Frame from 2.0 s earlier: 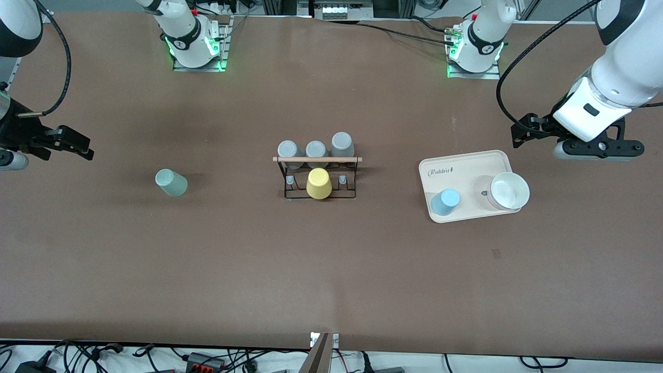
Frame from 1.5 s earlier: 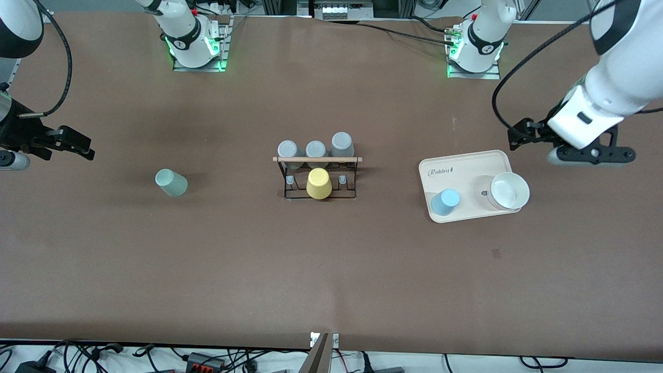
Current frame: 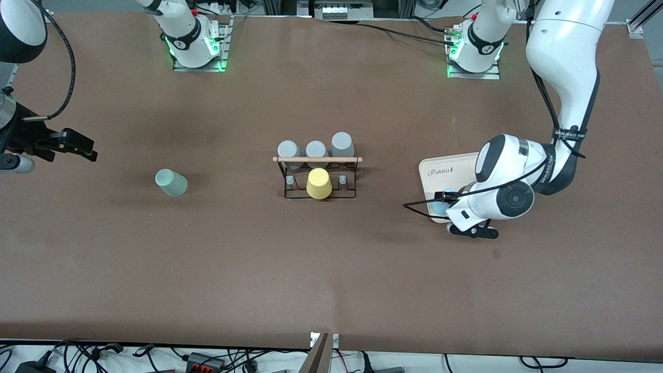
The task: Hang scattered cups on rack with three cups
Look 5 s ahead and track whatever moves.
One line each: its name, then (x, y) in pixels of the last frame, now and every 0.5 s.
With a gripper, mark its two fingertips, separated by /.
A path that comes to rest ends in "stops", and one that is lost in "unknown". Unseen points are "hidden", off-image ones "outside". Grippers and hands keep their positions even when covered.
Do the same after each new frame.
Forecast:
light blue cup: (445, 202) (445, 202) (445, 202) (445, 198) hidden (366, 168) (346, 176) hidden hidden hidden hidden
robot's left gripper: (441, 198)/(470, 201) (436, 199)/(464, 203) (437, 199)/(459, 202) (438, 194)/(458, 197) (420, 148)/(443, 154) (365, 153)/(389, 156) (340, 161)/(363, 164) (338, 168)/(359, 174) (341, 170)/(361, 178) stops

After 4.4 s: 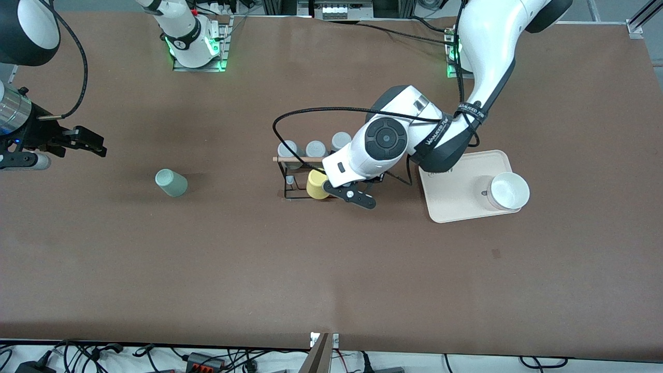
pale green cup: (171, 182) (171, 182) (171, 182) (171, 182) (171, 182) (171, 182) (171, 182) (171, 182) (168, 184) (173, 190) (220, 197)
robot's left gripper: (339, 169)/(359, 177) (338, 172)/(358, 181) (346, 182)/(378, 193) (417, 179)/(455, 185) (475, 175)/(515, 175) (481, 167)/(521, 166) (487, 163)/(526, 160) (494, 158)/(533, 154) (513, 155)/(552, 152) (518, 155)/(557, 153) (519, 154)/(558, 152)
robot's right gripper: (65, 153)/(103, 153) (64, 153)/(101, 153) (63, 153)/(101, 154) (67, 156)/(104, 156) (93, 170)/(127, 170) (122, 187)/(152, 186) (145, 186)/(173, 185) (152, 181)/(179, 180) (157, 181)/(176, 181) (148, 189)/(169, 187) (206, 192)/(229, 189)

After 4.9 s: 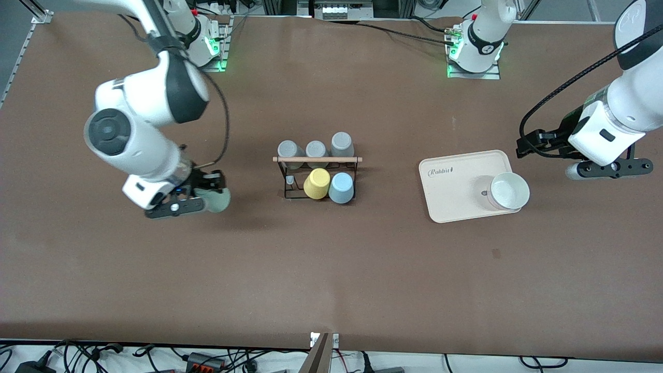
pale green cup: (213, 198) (262, 190) (275, 188) (289, 186) stops
robot's right gripper: (196, 193)/(219, 190) (247, 182)/(269, 182) (270, 175)/(292, 177) (277, 174)/(298, 175) (279, 178)/(300, 180) (271, 181)/(302, 184) (227, 194)/(261, 200) (149, 195)/(184, 203) (60, 186)/(99, 190) (31, 183)/(73, 182) (36, 173)/(78, 172)

